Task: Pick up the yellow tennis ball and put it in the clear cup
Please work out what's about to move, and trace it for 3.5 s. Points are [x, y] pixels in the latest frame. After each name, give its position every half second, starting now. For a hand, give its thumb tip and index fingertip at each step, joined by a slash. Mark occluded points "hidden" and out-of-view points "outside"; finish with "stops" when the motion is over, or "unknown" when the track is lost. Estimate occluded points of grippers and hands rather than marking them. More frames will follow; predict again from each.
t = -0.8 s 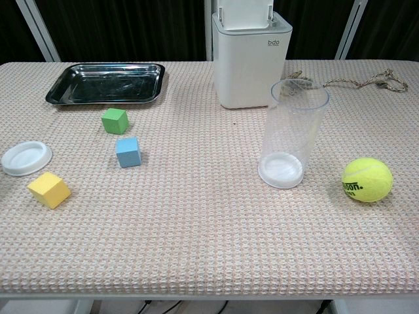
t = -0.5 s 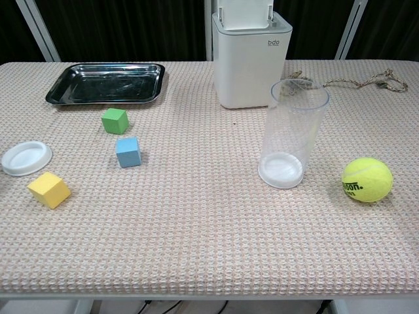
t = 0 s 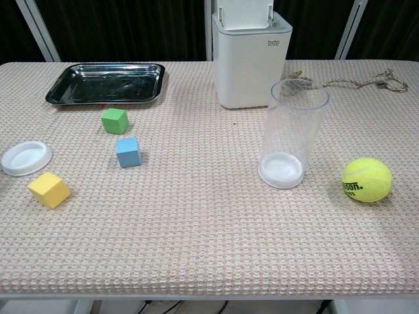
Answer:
yellow tennis ball: [367, 180] [367, 180] [373, 186] [383, 74] [340, 57] [295, 93] [287, 138] [285, 160]
black-fingered robot hand: outside [395, 212]/[347, 143] [378, 209]/[348, 173] [381, 101]/[359, 56] [340, 86]/[314, 42] [309, 99]/[267, 24] outside outside

